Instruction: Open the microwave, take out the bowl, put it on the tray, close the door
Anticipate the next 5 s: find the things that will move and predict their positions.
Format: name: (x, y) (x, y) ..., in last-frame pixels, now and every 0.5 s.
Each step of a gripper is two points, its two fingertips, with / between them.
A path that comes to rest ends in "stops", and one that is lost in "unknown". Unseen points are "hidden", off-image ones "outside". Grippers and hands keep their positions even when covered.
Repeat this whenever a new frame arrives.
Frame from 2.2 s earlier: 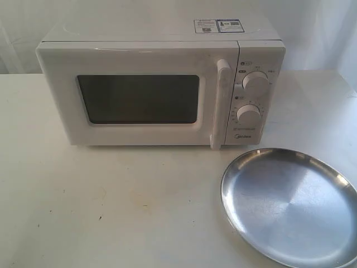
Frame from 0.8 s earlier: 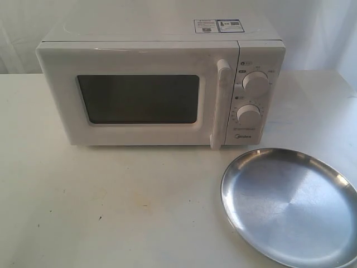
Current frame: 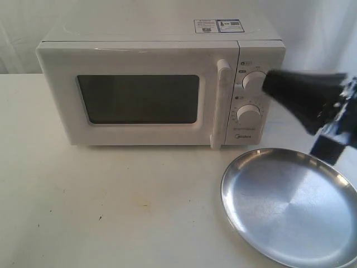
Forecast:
white microwave door: (139, 94) (139, 94) (139, 94) (139, 94) (139, 94) (139, 94) (136, 99) (133, 116) (132, 117) (128, 123) (127, 126)
robot's right gripper: (253, 87)/(253, 87) (211, 117)/(214, 114) (190, 130)/(200, 113) (183, 132)/(190, 120) (183, 130)/(187, 123) (181, 134)/(185, 127) (181, 139)/(184, 130) (166, 197)/(164, 185) (167, 202)/(165, 181) (174, 198)/(174, 172) (186, 221)/(187, 187)

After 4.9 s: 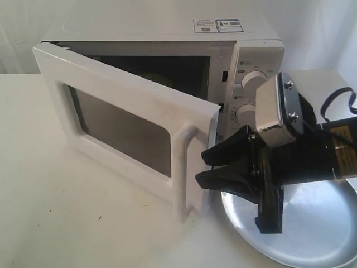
white microwave door: (125, 128) (132, 120) (132, 120) (126, 128) (103, 147) (76, 159) (69, 160) (63, 161) stops
cream bowl: (144, 93) hidden hidden hidden (144, 93) (145, 92) (145, 91) (145, 90) (179, 121) (232, 158) (305, 181)
robot's right gripper: (181, 220)/(182, 187) (188, 227)/(186, 197) (229, 89)/(229, 89) (186, 136)/(186, 136) (163, 172)/(163, 172) (139, 125)/(139, 125) (115, 125)/(122, 96) (93, 140)/(96, 113) (102, 128)/(103, 126) (198, 216)/(200, 214) (258, 209)/(260, 207)

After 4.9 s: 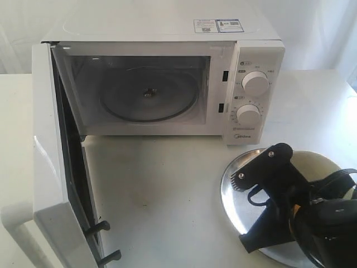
white microwave door: (62, 161) (62, 161) (62, 161) (62, 161) (76, 157) (98, 151) (127, 126) (137, 111) (139, 98) (139, 96) (139, 94)
cream bowl: (306, 180) (298, 185) (296, 187) hidden hidden hidden hidden (295, 188) stops
robot's right gripper: (263, 210)/(265, 208) (249, 212)/(252, 210) (211, 199)/(216, 194) outside outside (36, 132)/(36, 132) (100, 160)/(100, 160) (132, 93)/(132, 93) (154, 84)/(154, 84) (133, 84)/(133, 84) (100, 74)/(100, 74)

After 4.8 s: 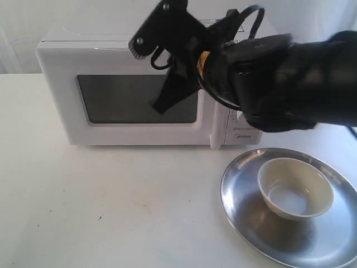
robot's right gripper: (130, 66)/(130, 66) (208, 133)/(208, 133) outside outside outside outside outside outside stops

